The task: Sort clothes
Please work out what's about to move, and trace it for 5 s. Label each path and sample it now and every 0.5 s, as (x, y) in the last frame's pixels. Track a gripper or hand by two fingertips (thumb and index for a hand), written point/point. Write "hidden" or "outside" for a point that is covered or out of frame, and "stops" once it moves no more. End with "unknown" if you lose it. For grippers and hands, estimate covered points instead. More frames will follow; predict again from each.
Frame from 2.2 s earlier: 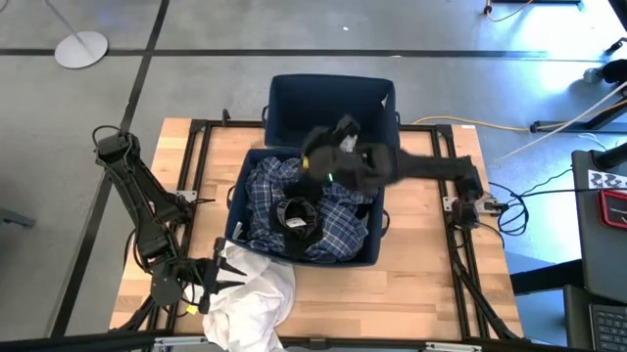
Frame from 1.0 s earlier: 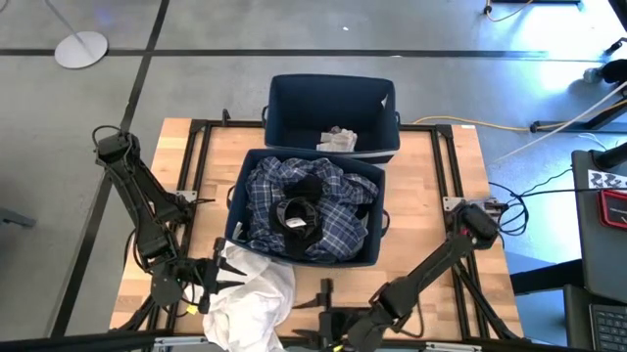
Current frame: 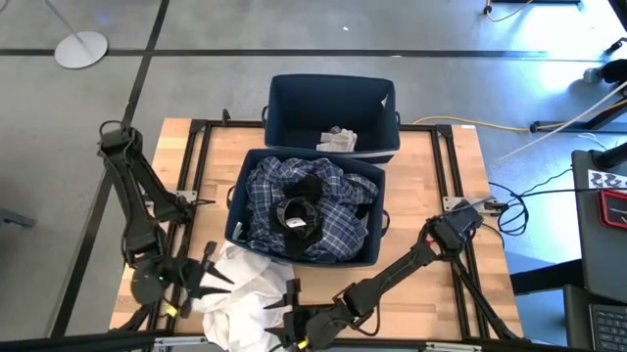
white garment: (247, 298) (247, 298) (247, 298) (247, 298) (248, 298) (249, 298) (255, 298) (261, 298) stops
robot's left gripper: (235, 284)/(233, 291) (220, 299)/(217, 305) (227, 295)/(224, 302) (226, 297)/(223, 304) (232, 293)/(223, 311) (231, 286)/(225, 304) (250, 288)/(246, 305) (267, 291)/(262, 309) stops
robot's right gripper: (264, 329)/(264, 309) (265, 328)/(265, 308) (266, 326)/(267, 306) (266, 326)/(267, 306) (268, 323)/(268, 304) (269, 321)/(270, 302) (268, 312)/(269, 294) (270, 308)/(270, 291) (269, 316)/(269, 298) (274, 324)/(275, 306) (266, 307)/(271, 290)

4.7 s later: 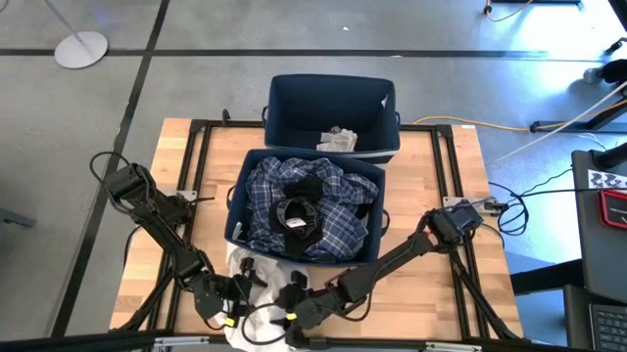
robot's left gripper: (270, 289)/(266, 307) (271, 290)/(267, 308) (273, 294)/(268, 313) (273, 302)/(266, 320) (268, 302)/(260, 320) (251, 293)/(244, 311) (246, 288)/(240, 306) (241, 271)/(240, 288) stops
robot's right gripper: (271, 322)/(273, 304) (266, 301)/(271, 284) (262, 297)/(268, 282) (256, 293)/(259, 282) (259, 293)/(259, 292) (260, 295)/(260, 295) (266, 297)/(266, 297) (269, 297)/(269, 296) (261, 309)/(261, 297) (271, 317)/(271, 289) (269, 334)/(268, 303)

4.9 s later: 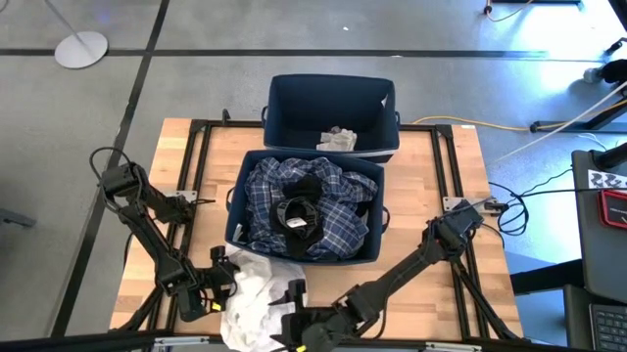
white garment: (259, 298) (259, 298) (259, 298) (260, 298) (260, 298) (260, 299) (262, 302) (264, 304) (266, 305) (266, 300) (277, 264)
robot's left gripper: (242, 271)/(242, 287) (243, 273)/(242, 290) (244, 274)/(244, 291) (248, 281)/(246, 298) (259, 290)/(255, 308) (257, 294)/(253, 312) (241, 295)/(235, 314) (239, 284)/(234, 303) (238, 285)/(234, 303) (226, 275)/(219, 295) (227, 238)/(227, 259)
robot's right gripper: (271, 335)/(270, 304) (269, 317)/(272, 285) (266, 311)/(271, 282) (263, 300)/(270, 275) (259, 297)/(266, 274) (261, 290)/(261, 288) (263, 304)/(263, 303) (263, 300)/(264, 298) (266, 292)/(266, 290) (266, 290)/(267, 288) (273, 251)/(274, 248)

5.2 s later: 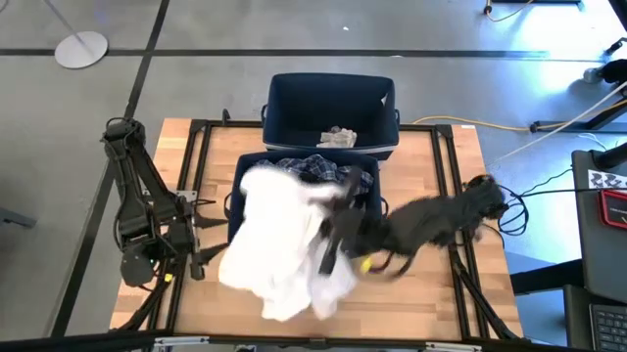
white garment: (285, 242) (324, 141) (330, 124) (337, 107) (343, 105) (340, 123) (338, 135) (337, 147) (335, 158) stops
blue bin with dark clothes: (306, 204) (306, 204) (308, 204) (311, 204) (312, 204) (312, 204) (313, 213) (314, 227) (315, 242) (331, 248) (331, 249)
blue bin with white stripe: (331, 116) (331, 116) (332, 117) (334, 117) (334, 117) (334, 117) (335, 123) (337, 133) (339, 143) stops
human hand: outside outside outside (404, 350)/(408, 342) (392, 335)/(387, 320) (369, 340)/(367, 328) outside outside outside outside outside
robot's left gripper: (228, 224)/(231, 244) (231, 210)/(236, 229) (233, 202)/(241, 220) (237, 187)/(247, 204) (237, 183)/(248, 200) (238, 184)/(249, 201) (246, 198)/(253, 216) (244, 201)/(250, 219) (254, 207)/(260, 224) (269, 218)/(273, 236) (243, 203)/(244, 223)
robot's right gripper: (289, 208)/(290, 206) (347, 82)/(349, 79) (363, 1)/outside (347, 20)/(348, 18) (339, 70)/(340, 68) (327, 109)/(328, 107) (320, 140)/(322, 129) (308, 166)/(308, 151) (310, 147)/(312, 131) (317, 135)/(320, 118) (325, 147)/(327, 128)

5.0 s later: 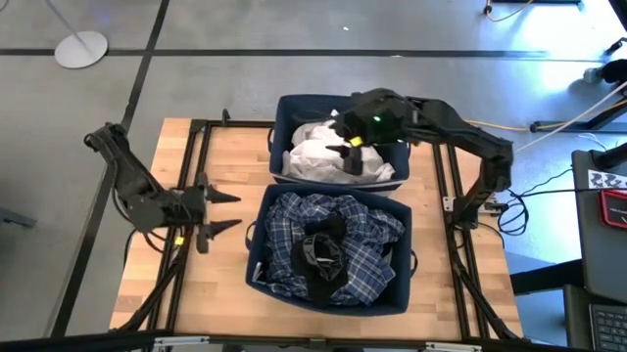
robot's left gripper: (243, 203)/(244, 223) (248, 197)/(249, 214) (251, 199)/(252, 208) (245, 202)/(245, 207) (245, 205)/(245, 208) (244, 203)/(244, 206) (248, 210)/(248, 212) (249, 199)/(249, 201) (252, 198)/(252, 200) (249, 190)/(249, 193) (249, 190)/(249, 193)
robot's right gripper: (325, 147)/(327, 128) (361, 166)/(362, 149) (388, 179)/(388, 174) (402, 190)/(402, 186) (399, 199)/(399, 196) (396, 203)/(395, 200) stops

